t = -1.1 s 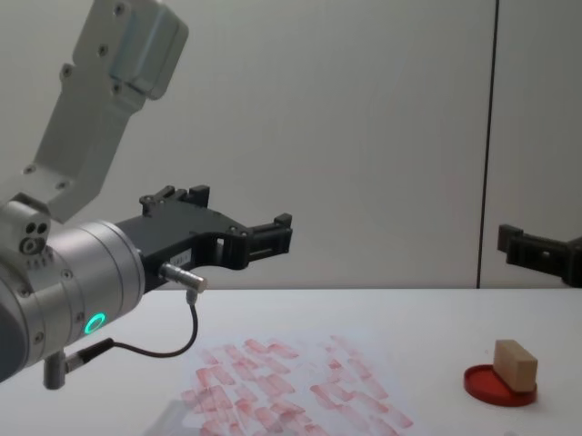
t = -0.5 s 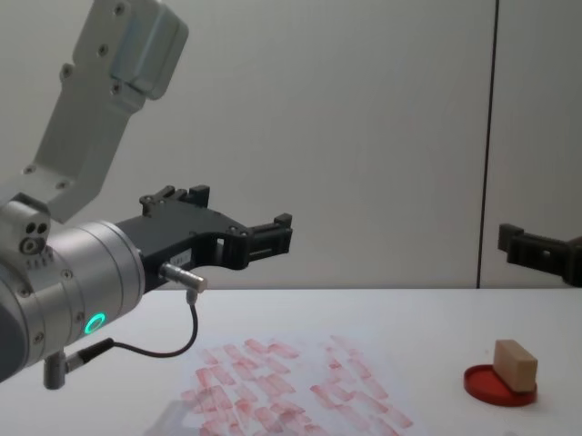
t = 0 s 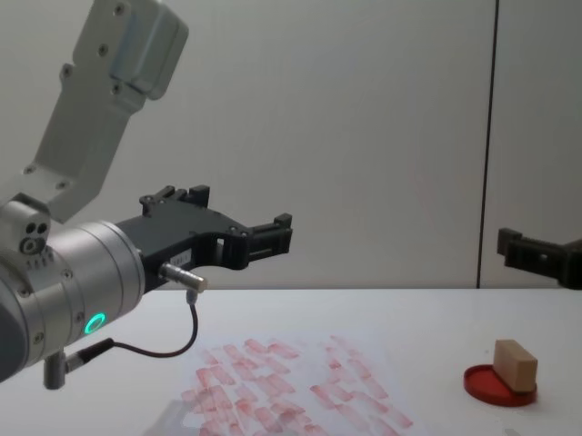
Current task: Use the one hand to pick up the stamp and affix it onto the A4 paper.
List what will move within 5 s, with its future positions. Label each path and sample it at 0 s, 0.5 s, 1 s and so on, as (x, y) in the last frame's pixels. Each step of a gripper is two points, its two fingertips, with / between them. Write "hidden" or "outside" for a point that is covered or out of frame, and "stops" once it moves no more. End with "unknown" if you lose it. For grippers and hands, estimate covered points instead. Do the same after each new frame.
wooden stamp: (515, 366) (515, 366) (515, 366) (514, 366) (513, 368) (511, 369) (515, 374) (503, 322) (491, 269) (467, 223) (418, 246)
right gripper: (504, 244)/(580, 236) (501, 272)/(576, 272) (489, 305)/(552, 304) (481, 335)/(531, 332) (489, 348)/(522, 345) (497, 362)/(514, 357) (500, 366)/(518, 362) (490, 315)/(507, 311) (479, 263)/(496, 259) (456, 217)/(472, 213) (408, 239)/(424, 234)

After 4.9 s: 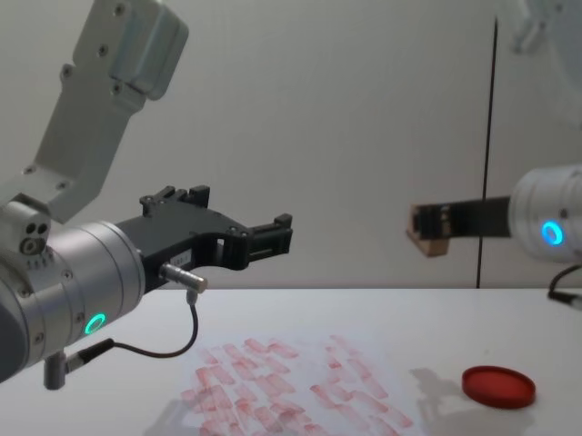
wooden stamp: (427, 230) (381, 312) (369, 333) (356, 355) (347, 372) (353, 358) (362, 262) (426, 237) (477, 277) (494, 331) (497, 364)
right gripper: (417, 223)/(434, 219) (369, 301)/(387, 296) (356, 325)/(374, 320) (343, 349)/(361, 343) (332, 370)/(350, 363) (336, 360)/(356, 352) (346, 267)/(366, 260) (408, 241)/(428, 234) (460, 281)/(480, 275) (475, 330)/(497, 325) (464, 345)/(505, 340)

